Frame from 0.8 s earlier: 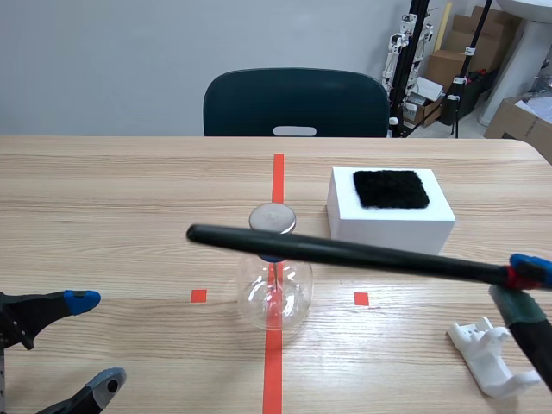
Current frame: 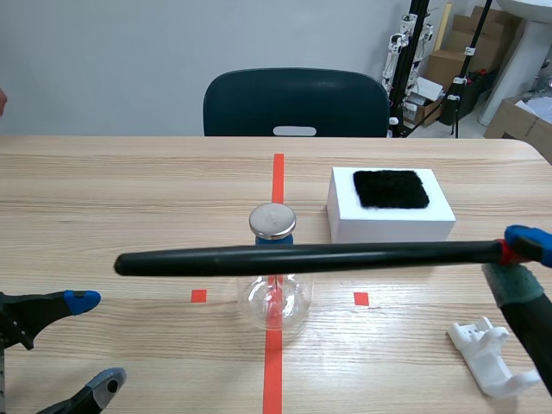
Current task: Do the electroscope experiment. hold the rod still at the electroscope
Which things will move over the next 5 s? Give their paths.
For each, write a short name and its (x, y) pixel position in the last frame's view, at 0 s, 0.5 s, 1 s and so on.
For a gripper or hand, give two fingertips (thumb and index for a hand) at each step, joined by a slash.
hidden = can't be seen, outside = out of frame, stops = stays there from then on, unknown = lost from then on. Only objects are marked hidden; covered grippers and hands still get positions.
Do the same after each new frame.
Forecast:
black rod: (397, 254) (513, 88) (529, 58) (505, 62) (444, 80) (427, 118) (423, 134) (422, 138) stops
human hand: outside (33, 129)/(41, 129) (40, 128)/(48, 128) (46, 127)/(54, 128) (46, 130)/(54, 130) (48, 131)/(57, 130) (100, 140)/(114, 143) (175, 153)/(198, 162) (223, 199)/(262, 210) (67, 146)/(83, 148) (32, 127)/(41, 125)
robot's right gripper: (499, 270)/(512, 255) outside outside outside (503, 79)/(507, 67) (481, 119)/(482, 109) (478, 125)/(479, 115) (473, 130)/(473, 121) stops

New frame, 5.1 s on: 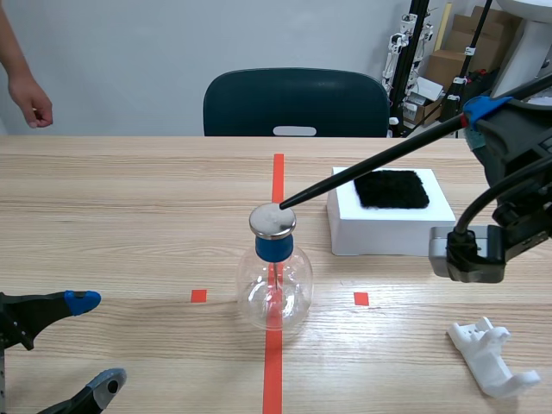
black rod: (421, 140) (449, 121) (528, 105) (503, 228) (490, 265) (480, 271) stops
robot's right gripper: (473, 130)/(473, 121) (513, 121)/(517, 109) outside outside outside stops

